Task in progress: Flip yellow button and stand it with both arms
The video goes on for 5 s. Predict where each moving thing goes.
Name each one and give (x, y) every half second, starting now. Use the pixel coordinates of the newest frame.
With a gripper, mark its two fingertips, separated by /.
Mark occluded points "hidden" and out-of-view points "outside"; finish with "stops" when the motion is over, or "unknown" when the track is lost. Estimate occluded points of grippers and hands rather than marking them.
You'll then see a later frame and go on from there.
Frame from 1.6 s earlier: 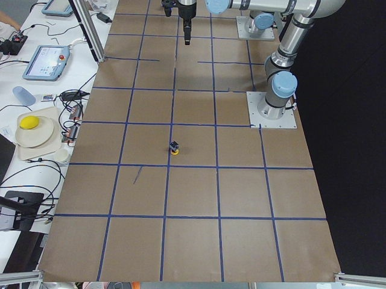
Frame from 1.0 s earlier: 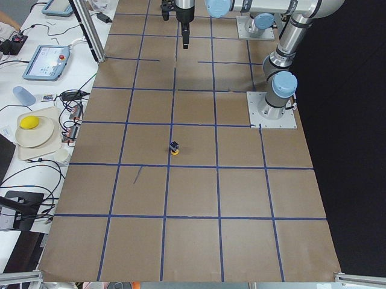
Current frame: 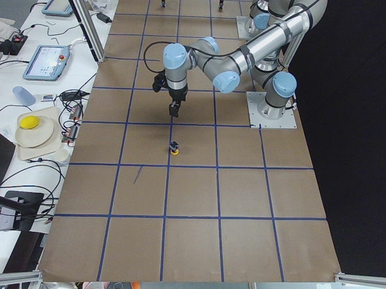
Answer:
yellow push button with black body: (174, 148) (174, 148) (174, 148) (174, 148) (172, 140) hidden hidden (197, 11) (196, 8) (194, 4) (194, 4)
left gripper: (173, 116)/(176, 114) (171, 131)/(177, 128) (170, 146)/(177, 142) (172, 149)/(177, 146) (170, 140)/(175, 138) (175, 116)/(179, 113) (184, 74)/(188, 71) (193, 22)/(199, 22) (194, 9)/(200, 9) (192, 5)/(197, 5) (192, 5)/(197, 5)

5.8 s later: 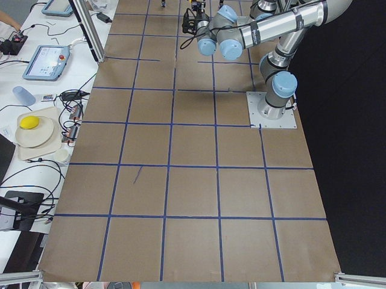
left gripper: (192, 5)/(197, 5) (192, 5)/(197, 5) (192, 5)/(198, 5) (191, 7)/(200, 6) (190, 10)/(201, 8) (190, 15)/(200, 10) (190, 23)/(198, 18) (191, 37)/(193, 33) (190, 44)/(191, 40) stops

